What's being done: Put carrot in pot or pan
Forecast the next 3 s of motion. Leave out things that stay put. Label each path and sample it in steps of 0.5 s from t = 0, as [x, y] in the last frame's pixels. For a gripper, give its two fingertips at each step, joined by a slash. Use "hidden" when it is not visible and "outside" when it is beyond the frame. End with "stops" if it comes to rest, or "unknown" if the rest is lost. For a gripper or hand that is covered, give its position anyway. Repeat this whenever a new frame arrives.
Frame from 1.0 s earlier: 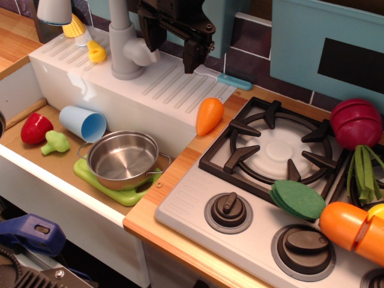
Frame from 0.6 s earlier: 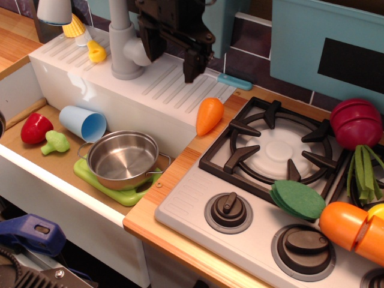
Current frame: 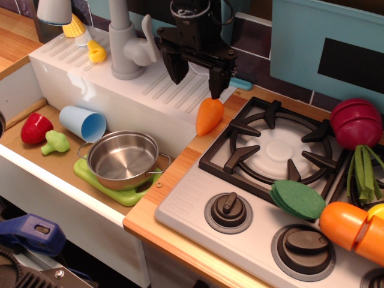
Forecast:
small orange toy carrot: [209, 115] [209, 115] [209, 115] [208, 115] [203, 114] [172, 99] [130, 106]
black robot gripper: [177, 84]/[215, 99] [182, 101]/[219, 114] [184, 113]/[221, 126] [184, 119]/[218, 132] [188, 125]/[214, 134] [156, 110]/[183, 121] [118, 115]/[142, 126]

